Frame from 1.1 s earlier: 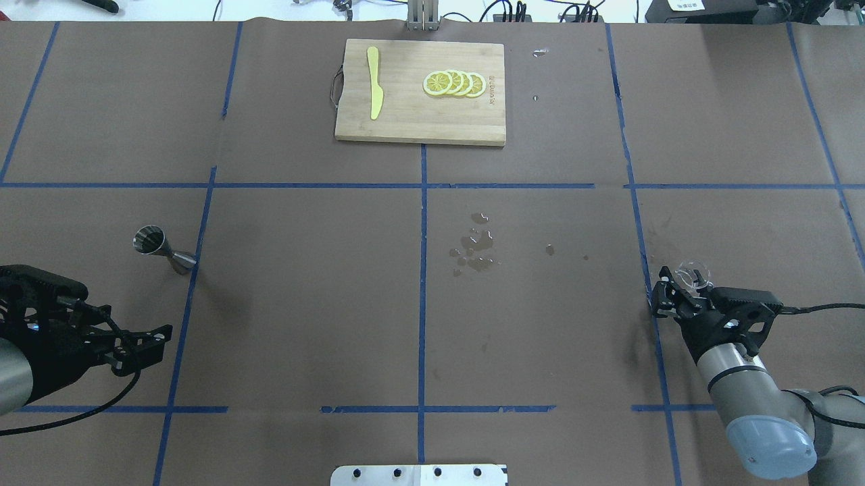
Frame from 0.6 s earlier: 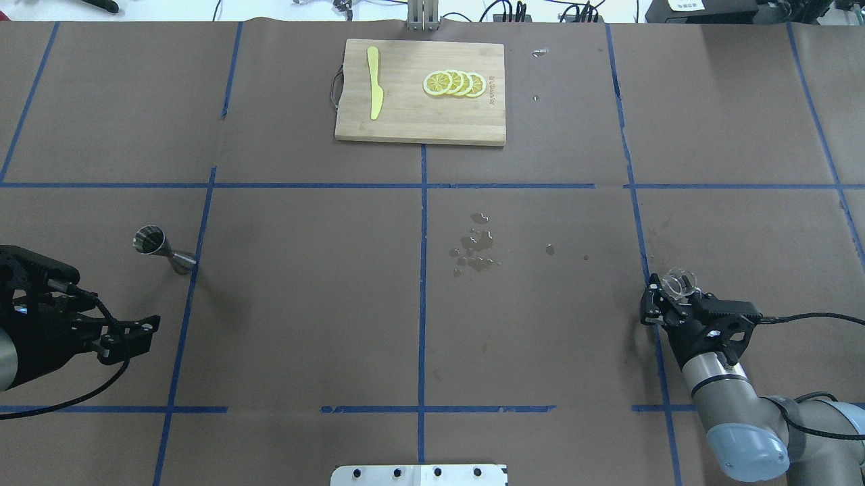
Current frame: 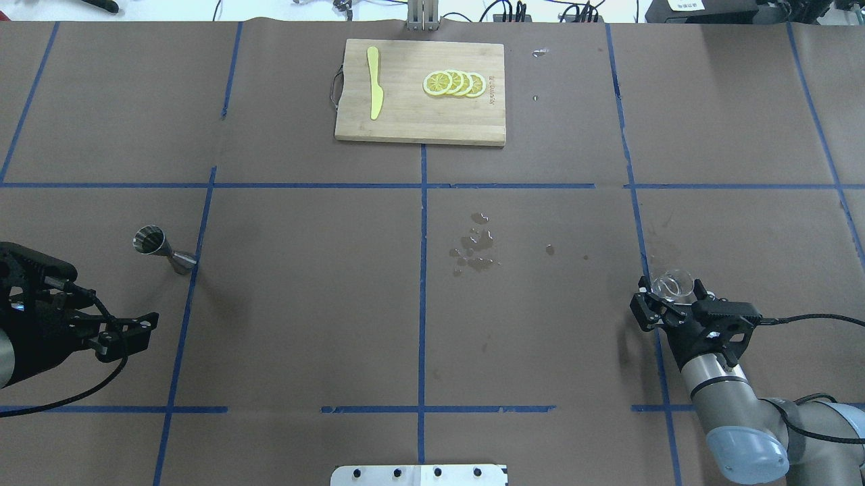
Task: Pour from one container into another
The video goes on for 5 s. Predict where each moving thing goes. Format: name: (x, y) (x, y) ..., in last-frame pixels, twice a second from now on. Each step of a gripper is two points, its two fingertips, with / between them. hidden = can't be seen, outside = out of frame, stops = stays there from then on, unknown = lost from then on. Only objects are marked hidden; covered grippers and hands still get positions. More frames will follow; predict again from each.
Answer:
robot's left gripper: (97, 296)/(155, 318) (93, 291)/(151, 314) (88, 280)/(144, 305) (69, 223)/(126, 255) (55, 151)/(110, 191) (3, 102)/(54, 144) outside outside outside outside outside
robot's right gripper: (641, 278)/(691, 280) (645, 302)/(695, 302) (659, 337)/(711, 334) (655, 360)/(709, 356) (668, 353)/(730, 350) (734, 319)/(800, 309) (826, 268)/outside outside outside outside outside

